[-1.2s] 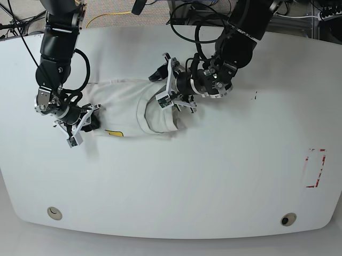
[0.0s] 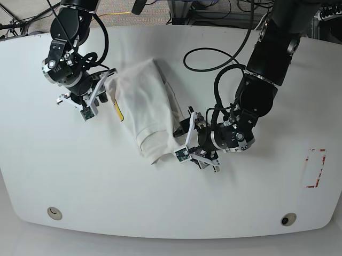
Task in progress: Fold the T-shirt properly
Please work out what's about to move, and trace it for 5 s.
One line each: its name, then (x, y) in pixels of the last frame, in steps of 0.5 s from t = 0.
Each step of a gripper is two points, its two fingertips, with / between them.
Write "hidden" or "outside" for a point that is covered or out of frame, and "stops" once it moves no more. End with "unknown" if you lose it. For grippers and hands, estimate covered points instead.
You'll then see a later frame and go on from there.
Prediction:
white T-shirt with yellow print: (146, 111) (149, 111) (159, 110) (165, 112) (167, 112) (180, 116) (239, 118) (299, 112) (336, 102) (340, 98) (340, 98)
robot's left gripper: (184, 154)/(176, 137) (175, 122)/(168, 104) (187, 119)/(178, 101) (184, 134)/(169, 119) (179, 136)/(155, 119) (190, 130)/(168, 115) (248, 131)/(226, 118) (326, 119)/(305, 111) outside/(331, 101) outside/(331, 123) (297, 144)/(271, 131)
robot's right gripper: (106, 102)/(99, 105) (104, 99)/(98, 101) (130, 81)/(124, 84) (137, 79)/(131, 82) (131, 85)/(125, 88) (120, 88)/(114, 91) (105, 93)/(98, 96) (102, 95)/(95, 97) (101, 96)/(94, 98) (97, 101)/(91, 104) (94, 110)/(87, 112)

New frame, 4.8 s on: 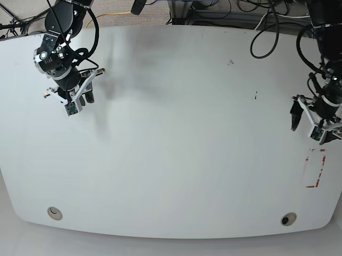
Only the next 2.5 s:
robot's left gripper: (322, 146)/(298, 134) (271, 128)/(246, 117) (255, 79)/(231, 68) (250, 23)/(227, 11) outside outside
robot's right gripper: (93, 103)/(86, 105) (91, 105)/(84, 107) (94, 62)/(90, 63) (96, 24)/(92, 25) outside outside

